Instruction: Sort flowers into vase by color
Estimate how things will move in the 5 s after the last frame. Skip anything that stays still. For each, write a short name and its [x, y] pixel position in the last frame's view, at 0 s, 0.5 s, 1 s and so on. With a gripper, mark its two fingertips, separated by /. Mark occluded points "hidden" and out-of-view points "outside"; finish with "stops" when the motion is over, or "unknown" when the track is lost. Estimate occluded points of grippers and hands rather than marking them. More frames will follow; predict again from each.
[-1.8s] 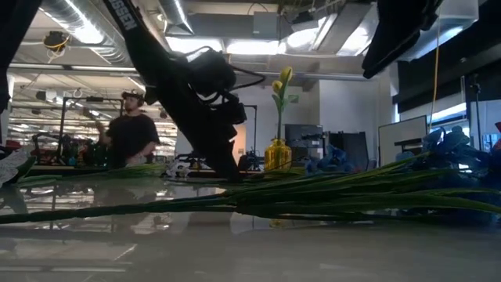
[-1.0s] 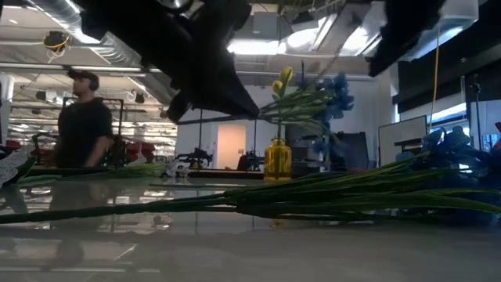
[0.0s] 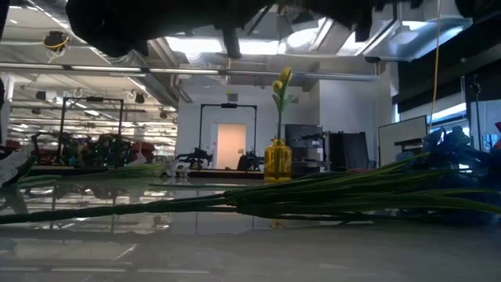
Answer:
blue flower bunch: [272, 5] [287, 55] [301, 106] [305, 166] stops
white flower bunch: [139, 172] [139, 172] [139, 172] [139, 172] [139, 172] [140, 168] [161, 136] [204, 38] [211, 35] [217, 33] [235, 28]
robot's left gripper: outside [258, 116]/[259, 116] [259, 117]/[259, 117] [207, 167]/[211, 169] [143, 161]/[151, 164] [121, 174]/[129, 177] [160, 141]/[161, 141] [212, 15]/[212, 13] [226, 3]/[226, 2] [227, 4]/[227, 2] [227, 16]/[225, 8]
robot's right gripper: outside [324, 86]/[332, 101] [303, 69]/[310, 88] [297, 75]/[305, 90] [299, 76]/[306, 89] [303, 82]/[310, 95] [315, 63]/[319, 80] [275, 16]/[277, 38] outside outside outside

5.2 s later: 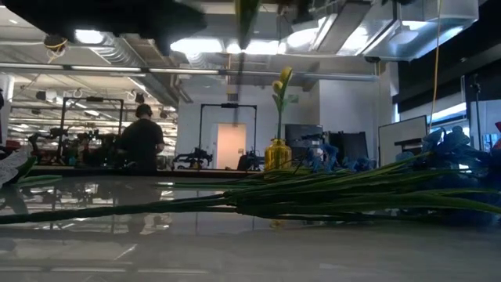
white flower bunch: [246, 25] [290, 49] [284, 73] [284, 83] [290, 89] [295, 94] [297, 95] stops
white flower bunch: [9, 166] [9, 166] [9, 166] [9, 166] [9, 166] [9, 166] [9, 177] [123, 110] [245, 40] [278, 35] [276, 35]
robot's left gripper: [207, 24]/[204, 15] [173, 77]/[171, 70] [159, 77]/[158, 70] [60, 98]/[55, 86] outside outside outside [106, 100]/[105, 99] [261, 9]/[261, 8] [279, 3]/[279, 2] [277, 15]/[278, 12]
robot's right gripper: outside [290, 32]/[290, 32] [282, 55]/[284, 56] [278, 67]/[289, 72] [283, 62]/[300, 64] [303, 34]/[321, 37] [299, 17]/[314, 24] outside [359, 11]/[358, 33] outside/[291, 16] [260, 1]/[264, 13]

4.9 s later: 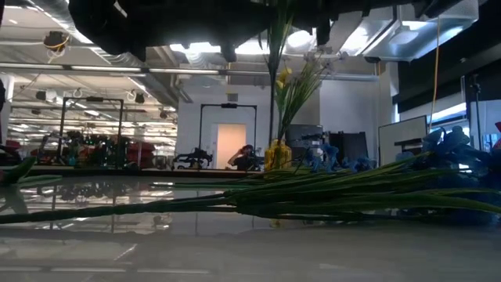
blue flower bunch: [305, 168] [305, 168] [305, 168] [305, 168] [305, 168] [305, 168] [305, 168] [305, 168] [309, 139] hidden hidden
white flower bunch: [277, 35] [273, 32] [281, 56] [281, 78] [281, 96] [284, 96] stops
robot's left gripper: [279, 13]/[279, 12] [237, 34]/[236, 29] [176, 44]/[173, 38] [175, 49]/[173, 44] [187, 80]/[186, 75] [218, 119]/[219, 115] [234, 156]/[235, 155] [249, 182]/[251, 183] [262, 147]/[263, 147] outside outside
robot's right gripper: outside/[264, 12] [263, 9]/[264, 10] [273, 43]/[274, 43] [270, 66]/[271, 67] [266, 77]/[274, 79] [276, 62]/[290, 64] [292, 36]/[304, 38] [309, 1]/[319, 6] outside outside/[394, 33] outside

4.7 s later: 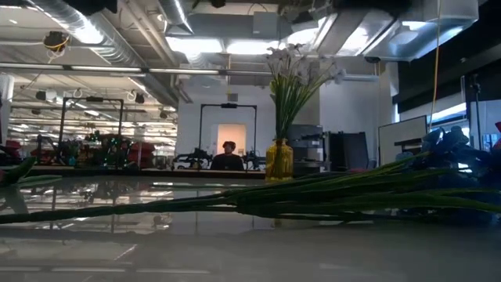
blue flower bunch: hidden hidden hidden hidden [456, 12] [458, 20] [462, 52] [471, 69] [478, 67] stops
red tulip: [301, 178] [301, 178] [301, 178] [301, 178] [301, 178] [301, 178] [301, 178] [301, 178] [301, 165] [299, 133] [293, 101]
robot's left gripper: outside outside outside outside outside outside [249, 44]/[248, 33] [281, 144]/[286, 141] [284, 187]/[291, 188] [275, 171]/[275, 171] [284, 54]/[284, 54]
robot's right gripper: outside outside outside [402, 19]/[402, 19] [447, 20]/[447, 21] [450, 53]/[449, 53] [481, 69]/[473, 79] outside/[499, 63] outside/[499, 55] outside outside

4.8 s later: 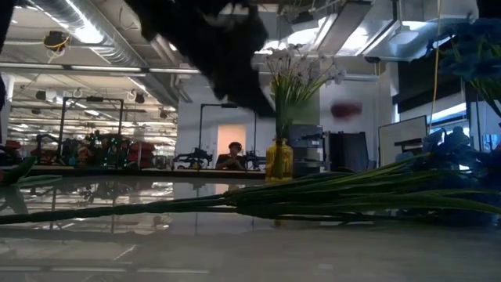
blue flower bunch: [475, 67] [475, 67] [475, 67] [475, 67] [475, 67] [476, 67] [481, 67] [481, 67] [479, 68] [471, 70] [466, 72]
red tulip: [297, 114] [287, 80] [276, 46] [265, 12] hidden hidden hidden hidden [470, 18] [448, 27] [442, 34]
robot's left gripper: [274, 113]/[274, 113] outside outside outside outside outside outside outside outside outside outside
robot's right gripper: outside outside outside outside outside outside outside outside outside [444, 10]/[444, 10] [431, 7]/[431, 7]

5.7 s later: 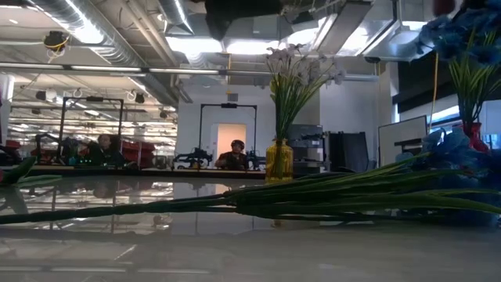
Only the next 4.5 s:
red tulip: [452, 55] [427, 70] stops
blue flower bunch: [352, 190] [352, 190] [354, 188] [303, 116] [239, 13] [257, 15] [258, 15] hidden [395, 8] [425, 8]
robot's left gripper: [281, 9]/outside [290, 79]/[297, 53] [316, 208]/[335, 210] [292, 66]/[294, 64] outside outside outside outside outside outside
robot's right gripper: [451, 19]/[444, 30] outside/[449, 20] outside/[448, 20] outside outside outside outside outside outside outside

